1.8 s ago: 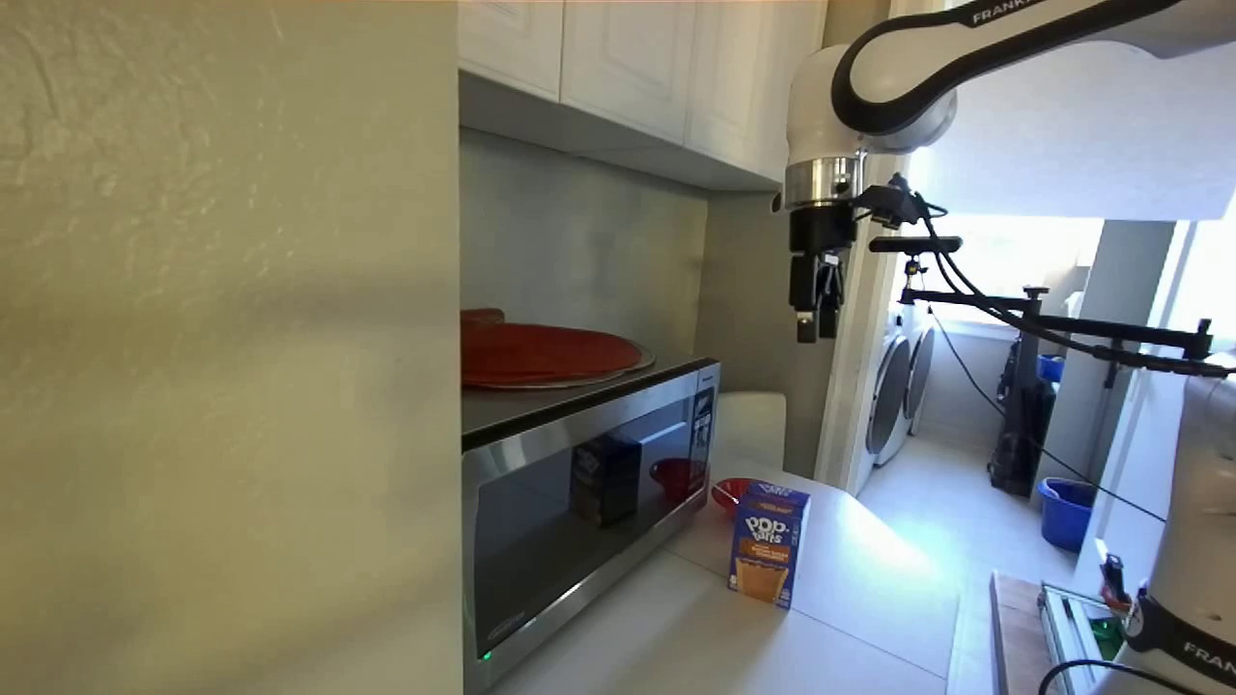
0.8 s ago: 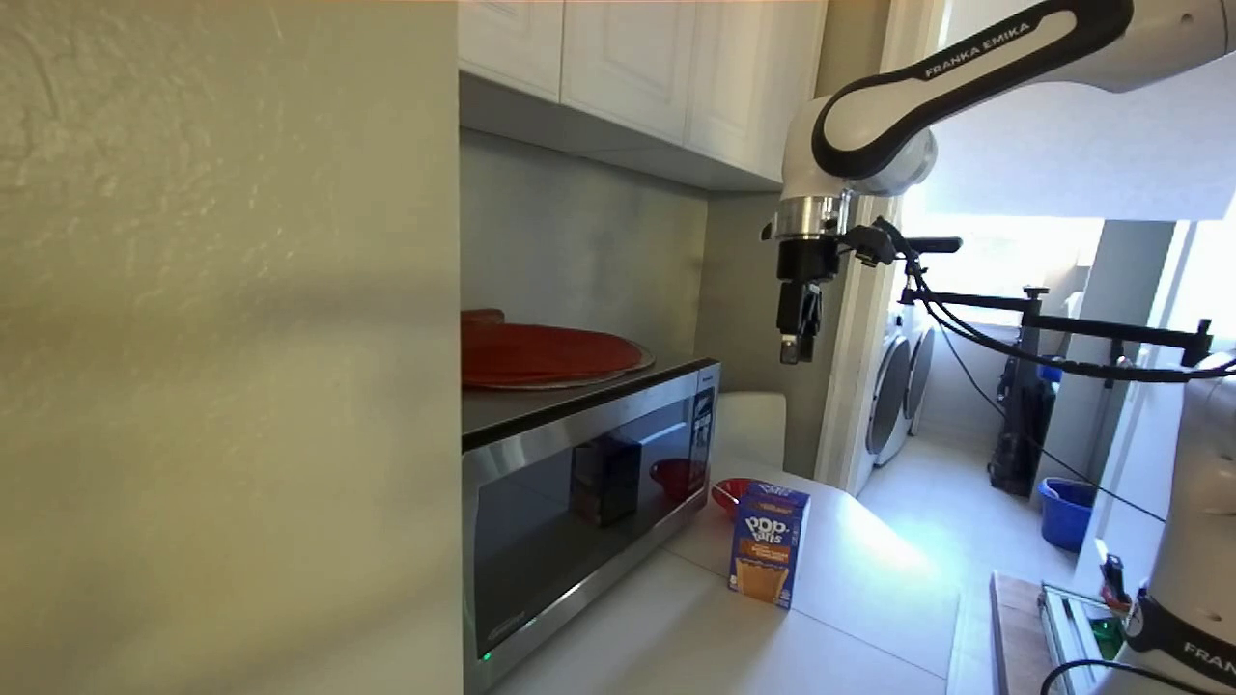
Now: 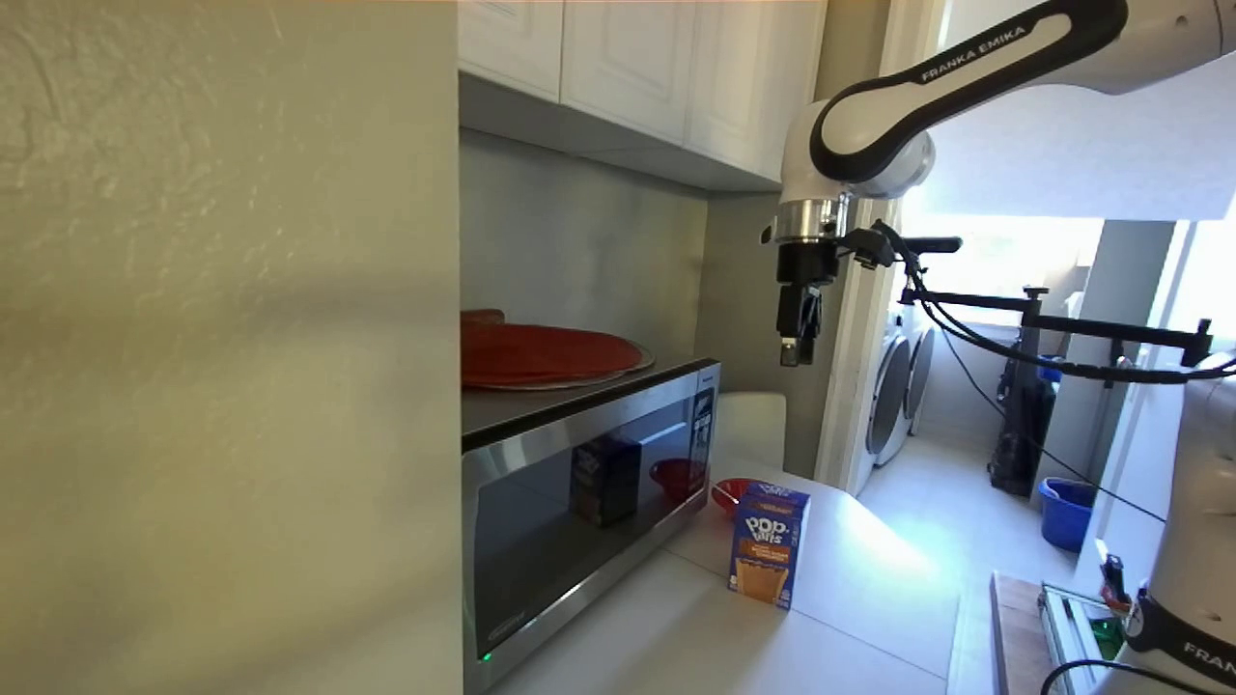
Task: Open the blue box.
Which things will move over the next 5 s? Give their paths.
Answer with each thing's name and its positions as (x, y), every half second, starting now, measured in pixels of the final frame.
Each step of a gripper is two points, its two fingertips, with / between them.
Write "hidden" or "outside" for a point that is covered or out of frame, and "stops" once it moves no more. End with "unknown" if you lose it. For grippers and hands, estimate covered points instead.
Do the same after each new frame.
gripper: (804, 363)/(790, 366) (796, 391)/(782, 393) (798, 419)/(787, 417) (799, 423)/(789, 422) (806, 454)/(804, 451) (793, 469)/(794, 462) (785, 484)/(785, 479) (775, 492)/(772, 488) (773, 498)/(770, 498) stops

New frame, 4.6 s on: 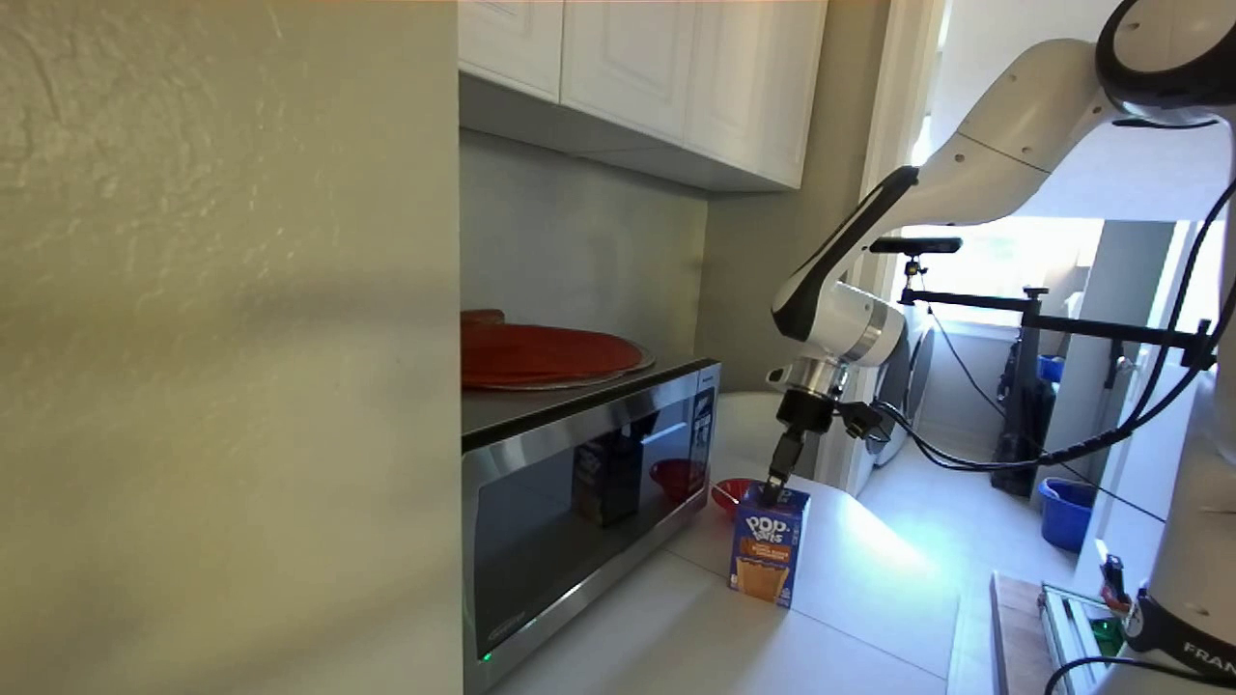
gripper: (771, 502)/(770, 502) (773, 505)/(773, 505) (775, 506)/(774, 506) (785, 484)/(783, 484) (816, 454)/(819, 450) (820, 464)/(825, 448) (809, 485)/(814, 469) (788, 487)/(793, 476) (778, 505)/(781, 501) (774, 515)/(777, 513) (769, 518)/(771, 518)

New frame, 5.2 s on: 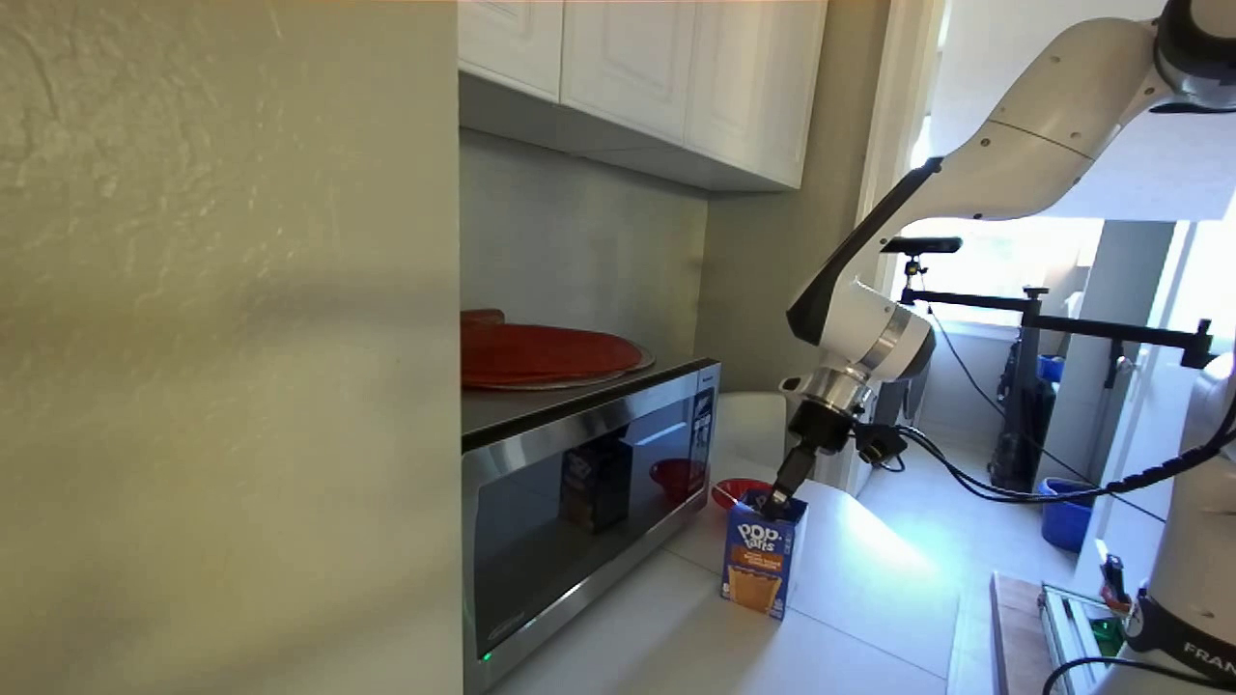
blue Pop-Tarts box: (763, 554) (771, 549) (773, 546) (766, 541) (762, 533) (754, 512) (744, 483) (755, 484) (776, 506) (787, 500) (792, 516)
gripper: (769, 519)/(770, 519) (771, 510)/(773, 511) (775, 512)/(777, 521) (776, 516)/(779, 527) (772, 518)/(774, 521) (765, 496)/(765, 496) (762, 457)/(762, 458) (784, 468)/(785, 469) (812, 482)/(813, 483) (827, 475)/(828, 476) (831, 466)/(852, 478)

